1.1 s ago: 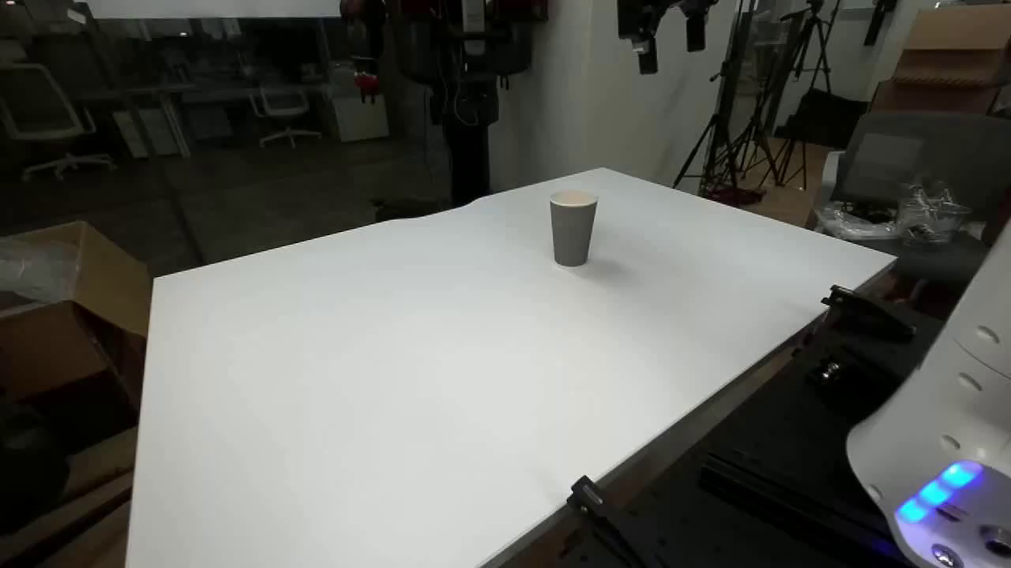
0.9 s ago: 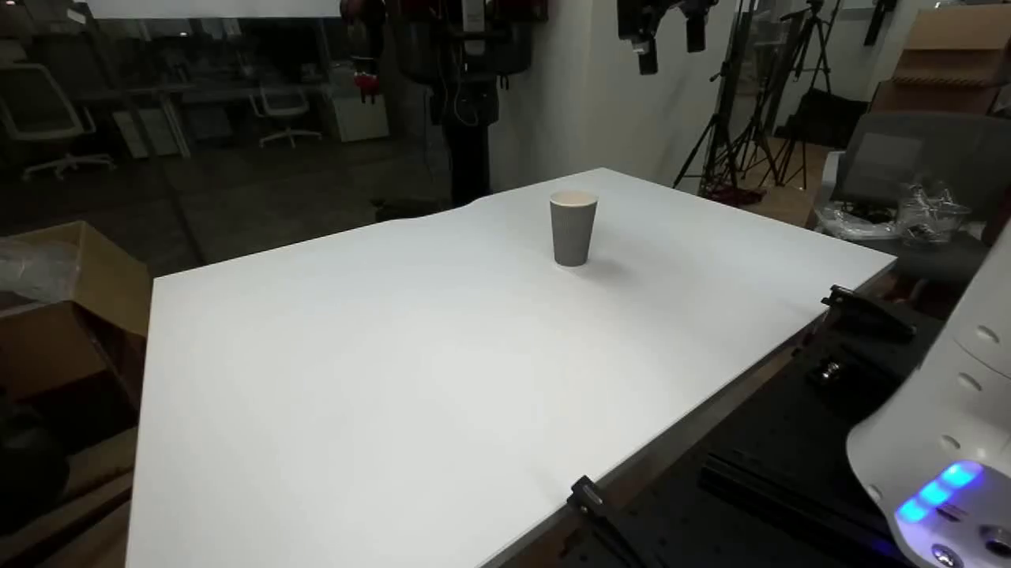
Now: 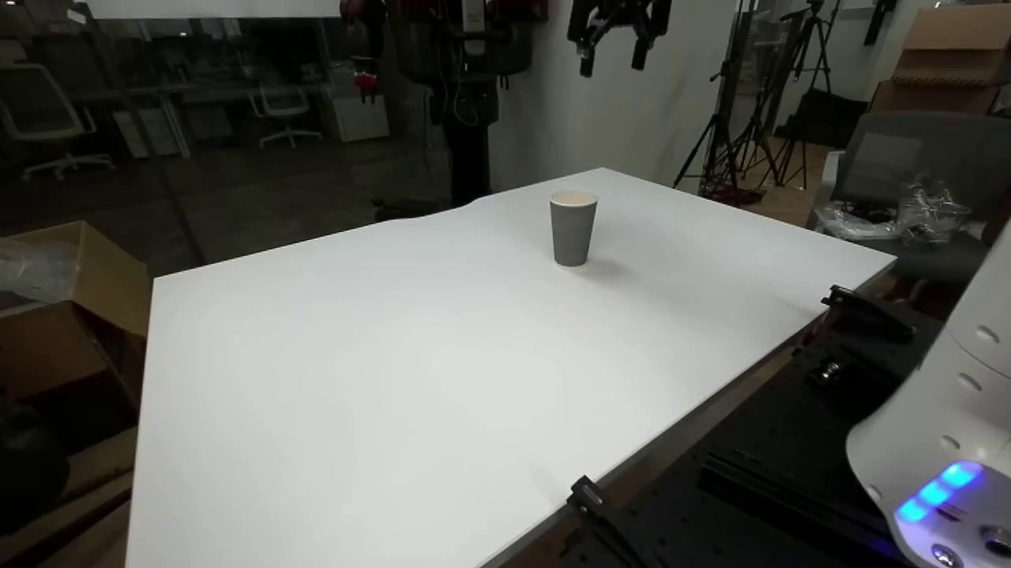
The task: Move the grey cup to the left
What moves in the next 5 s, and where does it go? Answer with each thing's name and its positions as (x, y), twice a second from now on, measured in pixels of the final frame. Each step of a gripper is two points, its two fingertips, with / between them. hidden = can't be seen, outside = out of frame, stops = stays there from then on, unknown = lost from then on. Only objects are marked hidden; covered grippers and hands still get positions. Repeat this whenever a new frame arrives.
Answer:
grey paper cup: (573, 227) (573, 227) (573, 227) (573, 227) (573, 227) (573, 227) (576, 226) (577, 223) (573, 220) (558, 214) (524, 215)
gripper: (634, 67)/(587, 74) (579, 126)/(536, 127) (575, 138)/(534, 142) (569, 178)/(529, 184) (573, 195)/(536, 203) (580, 202)/(546, 210) (578, 210)/(558, 215) (567, 212)/(564, 213) (562, 208)/(561, 208) (548, 200)/(547, 200) (502, 198)/(501, 199)

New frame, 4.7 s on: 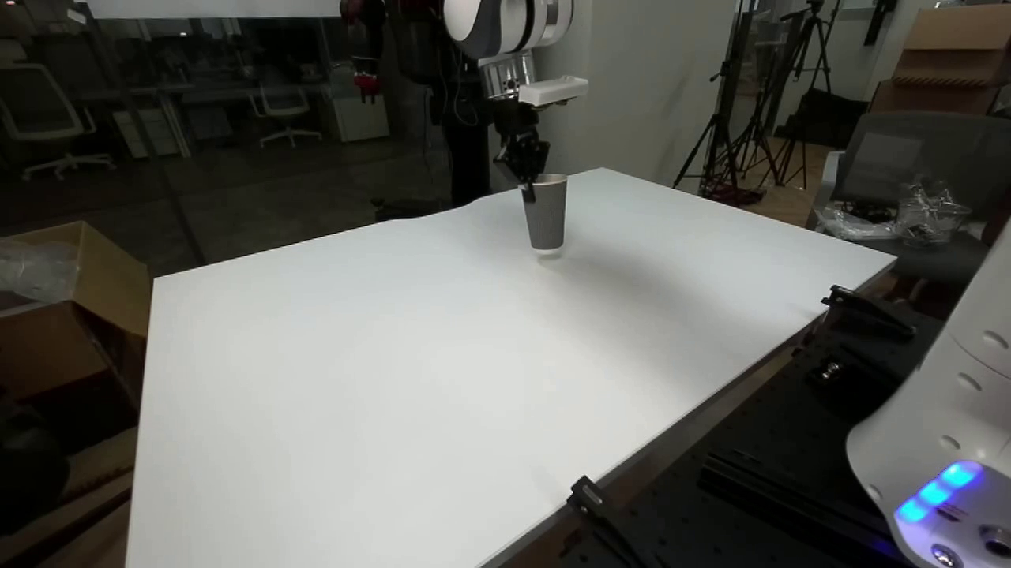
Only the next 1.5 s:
grey paper cup: (545, 210) (505, 220) stops
gripper: (533, 199)/(531, 200) (496, 190)/(490, 192) (577, 173)/(562, 175) (580, 165)/(559, 167)

